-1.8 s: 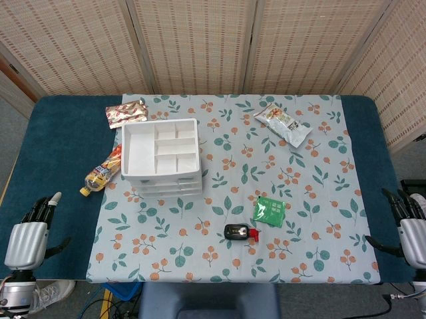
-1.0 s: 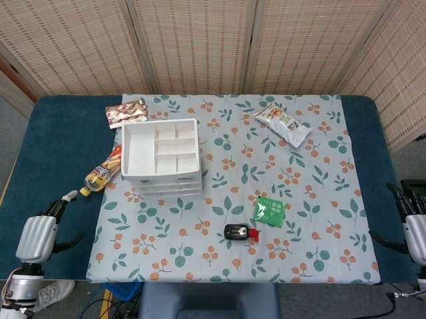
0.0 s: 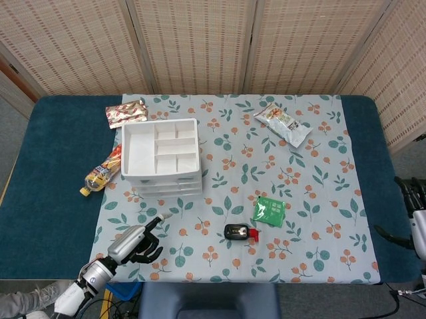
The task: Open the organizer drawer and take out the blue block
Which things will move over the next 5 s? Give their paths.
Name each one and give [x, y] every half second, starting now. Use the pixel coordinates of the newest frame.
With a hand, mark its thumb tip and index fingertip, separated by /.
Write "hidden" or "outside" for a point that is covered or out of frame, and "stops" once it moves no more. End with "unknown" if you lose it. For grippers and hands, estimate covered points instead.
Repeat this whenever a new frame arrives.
left robot hand: [162, 247]/[171, 215] [174, 233]/[179, 201] [180, 219]/[180, 188] [178, 211]/[175, 185] [176, 207]/[172, 183] [175, 203]/[167, 183] [176, 201]/[168, 183] [176, 200]/[168, 183] [174, 201]/[167, 184] [173, 204]/[166, 189] [170, 209]/[165, 193]

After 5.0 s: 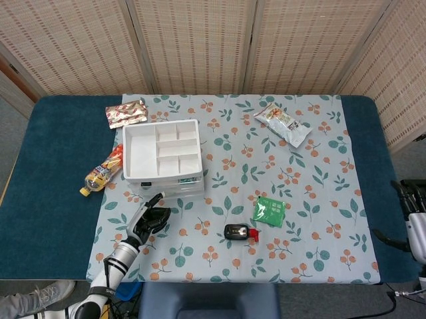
clear plastic drawer: [165, 168] [165, 168] [165, 168] [165, 168] [165, 169] [165, 170] [166, 177] [166, 184] [167, 191] [167, 194] [167, 195]
blue block: hidden hidden hidden hidden hidden hidden [150, 185] [150, 190] [150, 196] stops
small wooden stick: hidden hidden hidden hidden hidden hidden [184, 179] [184, 184] [184, 191] [184, 194] [184, 195]
small green and white item: [188, 177] [188, 177] [188, 177] [188, 177] [189, 178] [189, 180] [189, 187] [189, 195] [189, 202] [189, 206] [189, 206]
small round black object: [146, 182] [146, 182] [146, 182] [146, 182] [146, 183] [146, 185] [146, 192] [146, 199] [145, 206] [145, 209] [145, 210]
left robot hand: [170, 209]/[165, 193] [157, 213]/[161, 190] [151, 210]/[157, 187] [150, 207]/[155, 184] [152, 206]/[154, 184] [154, 205]/[154, 185] [154, 209]/[155, 192] [153, 216]/[155, 199] [152, 223]/[155, 206] [151, 227]/[158, 207] [148, 223]/[159, 201]
right robot hand: [372, 230]/[391, 181] [378, 226]/[399, 177] [382, 224]/[406, 176] [384, 226]/[408, 177] [384, 227]/[408, 178] [385, 227]/[409, 179] [384, 227]/[408, 178] [384, 227]/[406, 179] [383, 227]/[406, 178] [383, 227]/[406, 178] [388, 223]/[413, 173]

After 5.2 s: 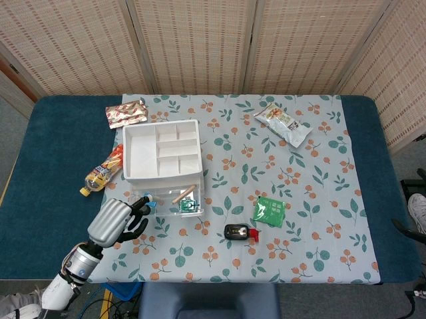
blue block: [150, 199] [150, 199] hidden hidden hidden [150, 200] [150, 201] [156, 200] [160, 199] stops
left robot hand: [146, 219]/[158, 198] [151, 214]/[172, 199] [158, 215]/[183, 203] [161, 214]/[187, 203] [149, 209]/[167, 201] [137, 207]/[150, 199] [135, 210]/[146, 201] [140, 210]/[150, 199] [144, 209]/[154, 197] [147, 211]/[156, 200] [150, 210]/[160, 200]

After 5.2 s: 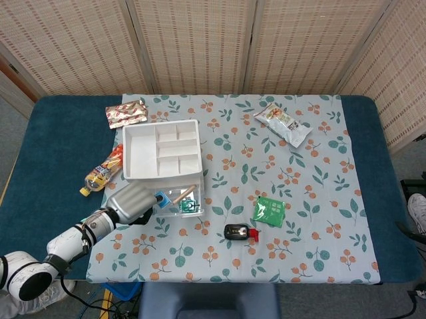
left robot hand: [152, 209]/[162, 199] [154, 208]/[167, 199] [150, 211]/[158, 202] [153, 209]/[162, 200] [151, 203]/[165, 192] [154, 201]/[172, 186] [159, 203]/[178, 190] [160, 206]/[179, 197] [161, 207]/[180, 200] stops
right robot hand: [395, 222]/[422, 173] [397, 223]/[424, 174] [395, 222]/[422, 173] [397, 223]/[423, 174] [400, 220]/[425, 174] [403, 215]/[425, 173] stops

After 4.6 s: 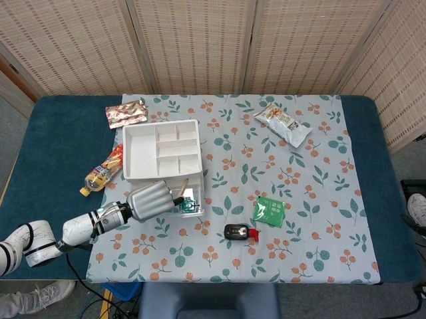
blue block: hidden hidden hidden hidden hidden [152, 201] [123, 203] [102, 209] [104, 227] [120, 236] [119, 239]
left robot hand: [162, 207]/[182, 201] [162, 209]/[181, 203] [163, 209]/[180, 204] [163, 207]/[180, 203] [161, 205]/[179, 200] [148, 203]/[166, 193] [118, 206]/[136, 191] [96, 214]/[112, 196] [98, 233]/[113, 213] [115, 243]/[128, 223] [98, 230]/[109, 203]
right robot hand: [401, 215]/[425, 171] [400, 216]/[425, 171] [385, 221]/[405, 171] [384, 221]/[404, 171] [383, 221]/[402, 171] [381, 220]/[399, 170] [379, 218]/[397, 168] [379, 218]/[396, 168] [378, 217]/[395, 167] [383, 217]/[402, 167] [381, 216]/[399, 167]

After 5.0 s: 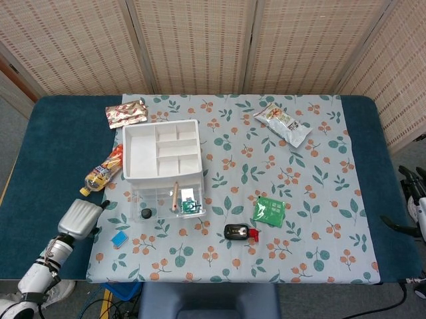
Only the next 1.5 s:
left robot hand: [98, 230]/[109, 203] [77, 228]/[82, 199] [60, 228]/[60, 197] [57, 235]/[54, 203]
right robot hand: [381, 216]/[399, 167] [369, 224]/[383, 176] [360, 231]/[371, 184] [360, 232]/[371, 185]

